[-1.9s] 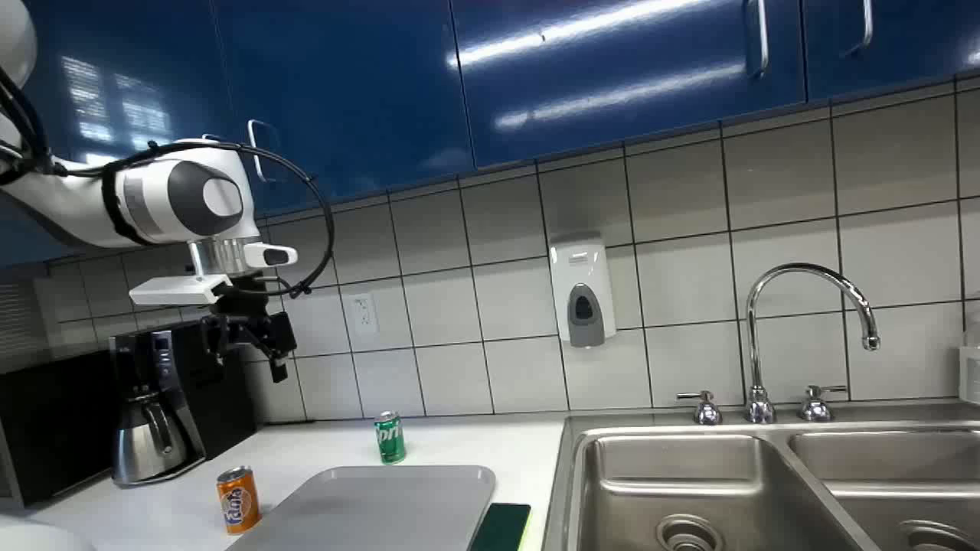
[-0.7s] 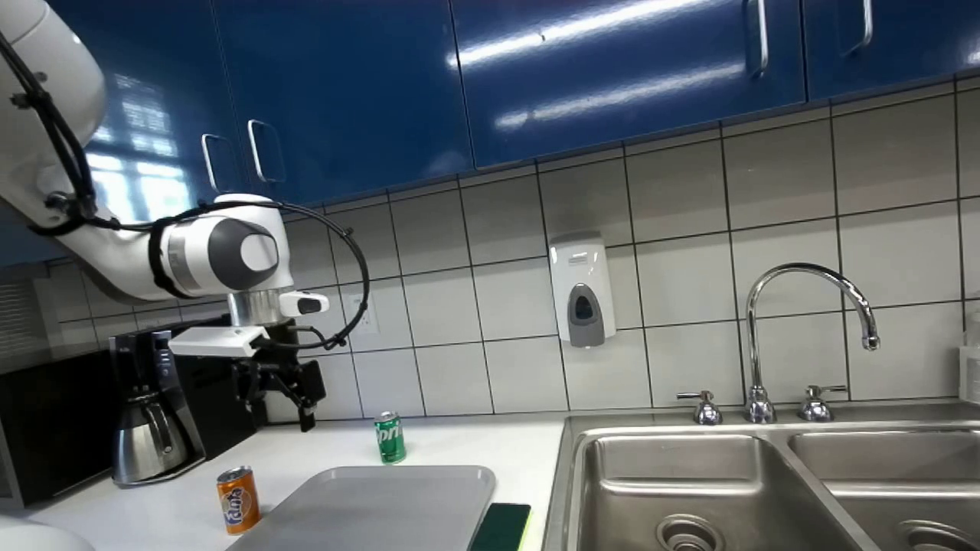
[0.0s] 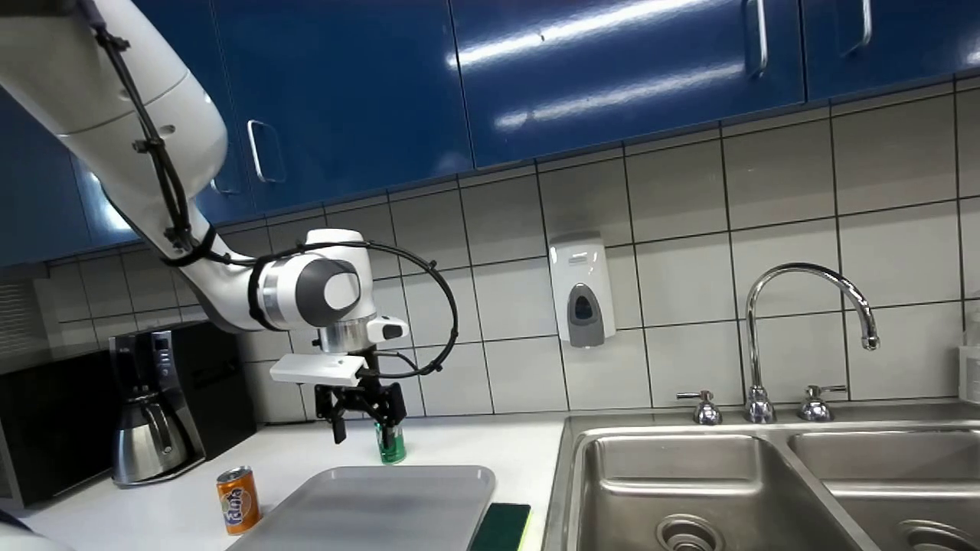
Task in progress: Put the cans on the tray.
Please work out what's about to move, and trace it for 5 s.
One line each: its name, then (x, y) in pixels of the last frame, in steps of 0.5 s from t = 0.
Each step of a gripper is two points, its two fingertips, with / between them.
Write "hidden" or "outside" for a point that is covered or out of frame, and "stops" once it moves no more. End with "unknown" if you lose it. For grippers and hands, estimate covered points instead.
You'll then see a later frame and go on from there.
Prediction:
gripper: (388, 445)/(342, 442) (410, 432)/(367, 429) (420, 419)/(380, 418) (424, 414)/(386, 415) (406, 400)/(369, 402) (398, 405)/(362, 406) (402, 417)/(366, 419) (404, 427)/(367, 429) (404, 432)/(368, 433) stops

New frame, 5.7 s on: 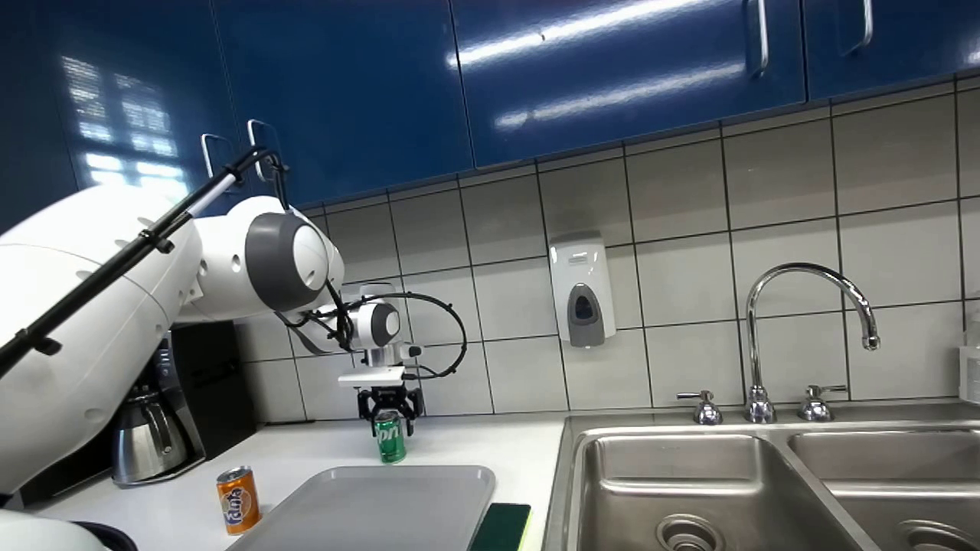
green Sprite can: (389, 436) (387, 427) (384, 418) (367, 405) (354, 412) (353, 432) (351, 452) (354, 468) (364, 477) (374, 486) (378, 490)
gripper: (410, 434)/(378, 436) (406, 436)/(382, 437) (398, 418)/(374, 420) (382, 403)/(357, 405) (369, 411)/(343, 414) (359, 424)/(331, 427) (360, 444)/(330, 446) (372, 469)/(341, 471) (385, 478)/(355, 479) (396, 485)/(365, 485) (397, 487)/(366, 487)

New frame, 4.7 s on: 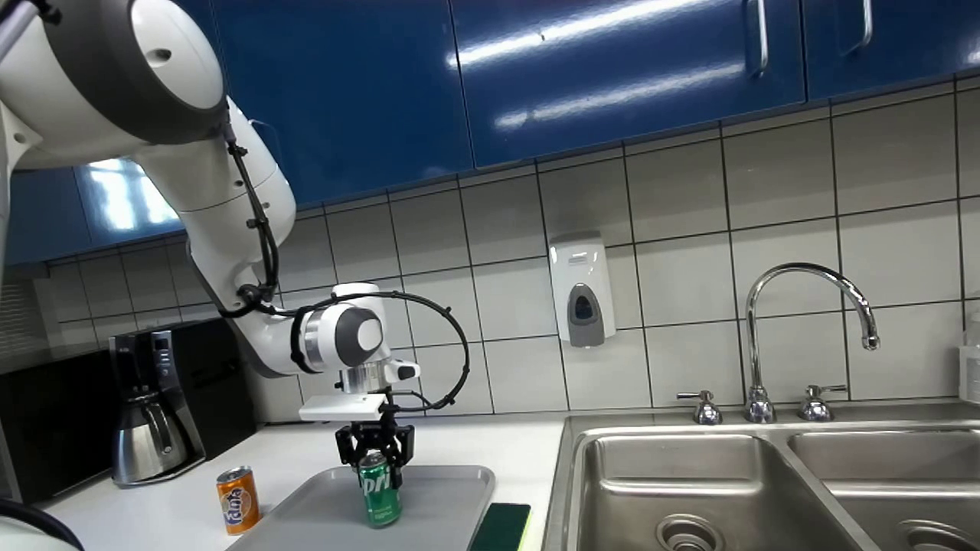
gripper: (397, 486)/(367, 487) (402, 484)/(361, 484) (402, 471)/(357, 472) (394, 442)/(348, 447) (383, 428)/(338, 434) (360, 425)/(318, 429) (323, 420)/(284, 425) (283, 425)/(247, 429) (268, 435)/(235, 438) (255, 438)/(220, 442) (235, 441)/(199, 444)

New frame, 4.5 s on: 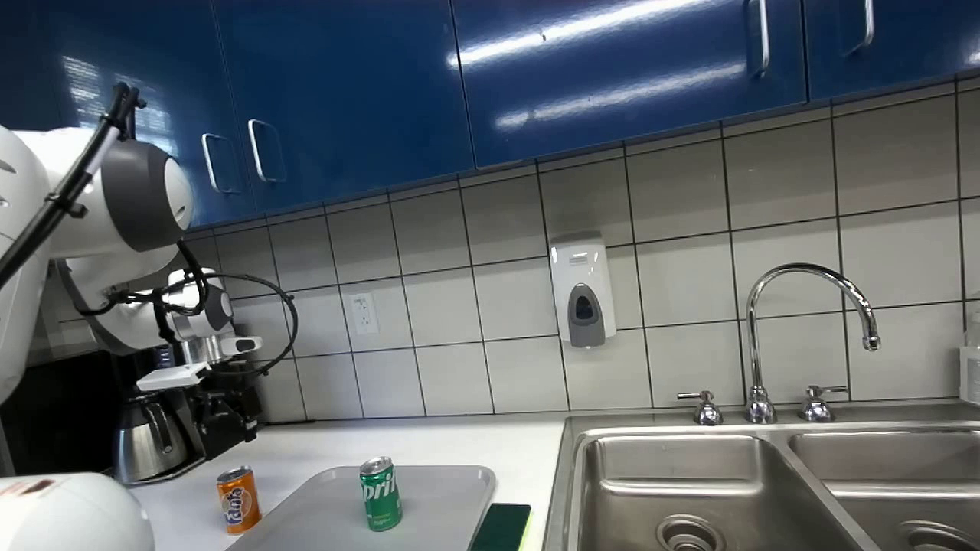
gripper: (253, 438)/(218, 443) (235, 441)/(199, 444) (231, 449)/(197, 452) (252, 460)/(219, 463) (264, 454)/(232, 453) (257, 471)/(224, 469) (260, 479)/(225, 478) (262, 485)/(226, 485) (262, 486)/(224, 486) (256, 486)/(217, 486) (254, 487)/(214, 488)

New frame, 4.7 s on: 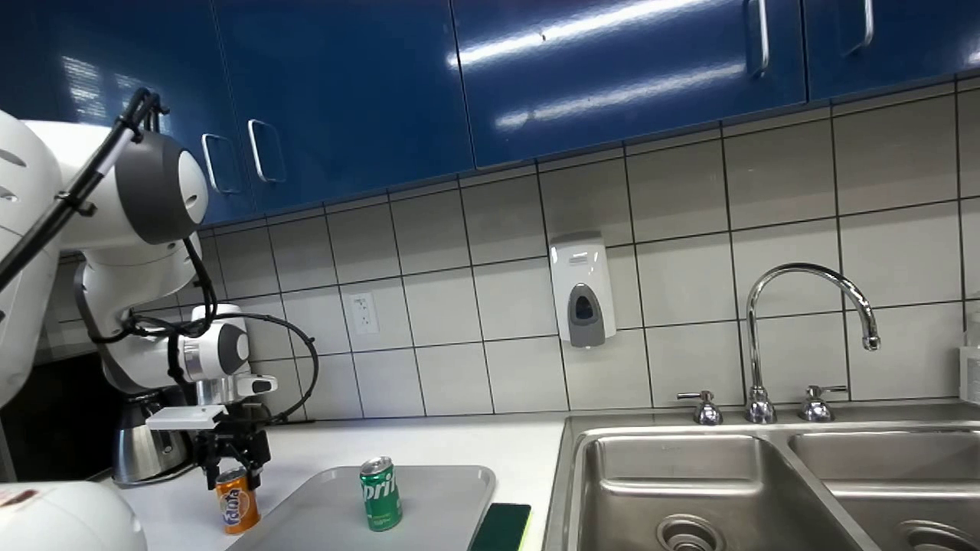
orange Fanta can: (237, 500) (237, 501) (236, 502) (235, 502) (234, 501) (233, 498) (234, 466) (240, 460) (263, 467) (285, 479) (296, 493)
gripper: (255, 486)/(216, 487) (253, 486)/(213, 488) (252, 488)/(212, 490) (251, 489)/(211, 491) (245, 494)/(219, 496) (245, 492)/(219, 493) (244, 458)/(219, 459) (249, 454)/(225, 455) (271, 460)/(249, 461) (294, 471)/(272, 470) (310, 488)/(287, 487)

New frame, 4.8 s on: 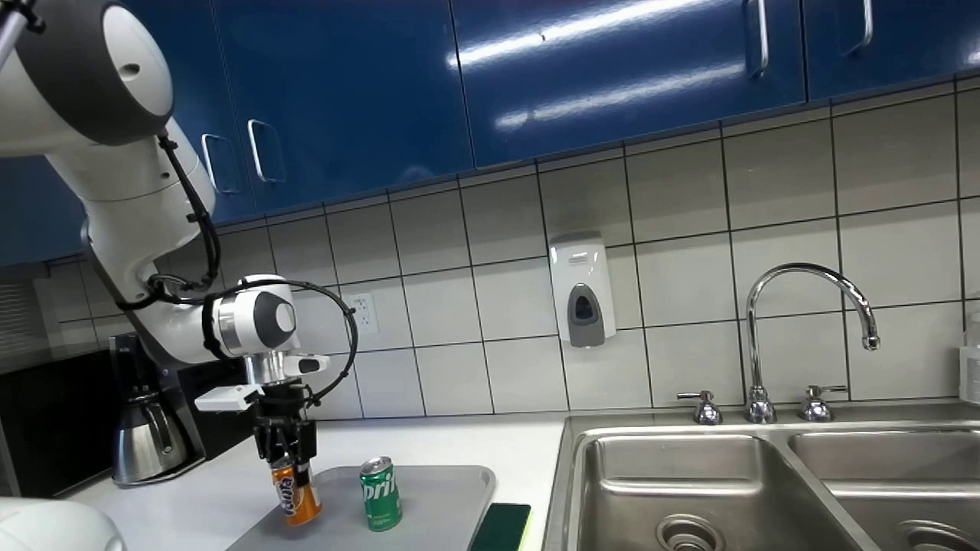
orange Fanta can: (296, 490) (297, 497) (299, 505) stops
gripper: (303, 484)/(282, 482) (313, 490)/(289, 488) (311, 495)/(285, 493) (311, 504)/(284, 502) (316, 490)/(276, 488) (314, 464)/(274, 464) (298, 440)/(259, 441) (254, 435)/(220, 434) (231, 439)/(200, 437) (241, 457)/(207, 452) (253, 453)/(215, 449)

